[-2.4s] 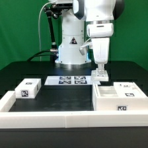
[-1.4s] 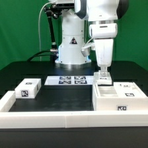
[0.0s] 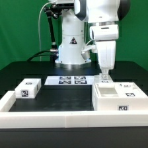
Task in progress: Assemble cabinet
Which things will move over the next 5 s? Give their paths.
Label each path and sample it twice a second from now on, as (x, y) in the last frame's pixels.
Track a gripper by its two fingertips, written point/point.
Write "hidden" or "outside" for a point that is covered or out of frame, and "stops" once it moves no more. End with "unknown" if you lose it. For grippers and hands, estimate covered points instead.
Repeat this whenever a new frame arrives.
white cabinet door: (104, 81) (103, 81) (104, 82) (105, 84) (106, 86) (108, 88) (109, 90) (110, 91) stops
gripper: (105, 78)/(105, 78) (105, 78)/(105, 78) (105, 80)/(104, 79) (107, 82)/(107, 82) (107, 83)/(107, 82) (108, 84)/(108, 84) (111, 89)/(110, 88) (111, 90)/(110, 89) (113, 94)/(108, 85) (113, 95)/(108, 84) (113, 93)/(107, 82)

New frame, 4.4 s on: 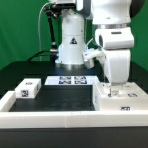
gripper: (113, 95)/(108, 84) (113, 95)/(107, 84) (106, 76)/(103, 68) (102, 73)/(101, 65) (99, 73)/(106, 66) (98, 74)/(118, 69) (98, 74)/(123, 70) (99, 77)/(126, 77) (100, 78)/(127, 78) (99, 88)/(125, 88) (99, 89)/(125, 88)

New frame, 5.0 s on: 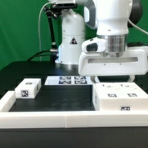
white cabinet door: (109, 91) (109, 91) (109, 91) (109, 91) (109, 91) (108, 91) (107, 88) (107, 84) (108, 82) (108, 81) (108, 80)
white cabinet body: (120, 98) (120, 98) (120, 98) (120, 98) (120, 98) (118, 98) (118, 95) (117, 92) (117, 90) (117, 88) (117, 87)
gripper: (99, 89)/(125, 88) (102, 94)/(129, 93) (96, 96)/(122, 94) (96, 96)/(122, 94) (97, 97)/(122, 95) (106, 96)/(113, 96) (109, 96)/(110, 96) (108, 88)/(108, 88) (110, 77)/(110, 77) (110, 72)/(111, 72) (111, 65)/(111, 65)

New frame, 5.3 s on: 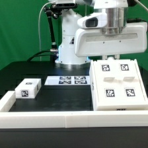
white cabinet door: (108, 80) (108, 81) (109, 81) (109, 80) (109, 84) (108, 88) (108, 92) stops
gripper: (110, 69)/(110, 69) (112, 61)/(112, 61) (111, 61)/(112, 61) (114, 54)/(114, 54) (114, 55)/(114, 55) (115, 49)/(115, 49) (115, 49)/(116, 49) (105, 50)/(126, 49) (78, 55)/(105, 53) (38, 60)/(65, 58) (39, 60)/(67, 58)

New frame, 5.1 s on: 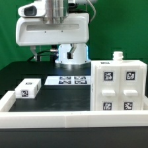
white cabinet top block: (28, 88) (28, 88) (28, 88) (28, 88) (29, 89) (29, 89) (40, 76) (73, 49) (86, 41) (99, 34) (108, 30)
gripper: (39, 60)/(67, 58) (23, 70)/(49, 69) (14, 79)/(40, 78) (14, 86)/(39, 84) (15, 89)/(39, 87) (19, 89)/(36, 87) (31, 74)/(49, 73) (60, 48)/(79, 48) (73, 41)/(93, 40) (78, 37)/(98, 36) (99, 30)/(121, 29)

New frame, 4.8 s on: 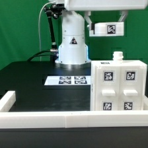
white cabinet top block: (107, 29) (113, 31) (119, 37) (122, 47) (119, 46) (121, 46) (122, 48) (123, 49) (123, 52) (123, 53) (123, 53)
gripper: (92, 30)/(113, 30) (99, 31)/(121, 30) (105, 37)/(127, 36) (108, 46)/(131, 45) (105, 45)/(129, 44) (107, 45)/(130, 44) (106, 45)/(130, 44) (109, 48)/(132, 47) (109, 53)/(132, 52) (109, 53)/(134, 52) (105, 53)/(138, 52)

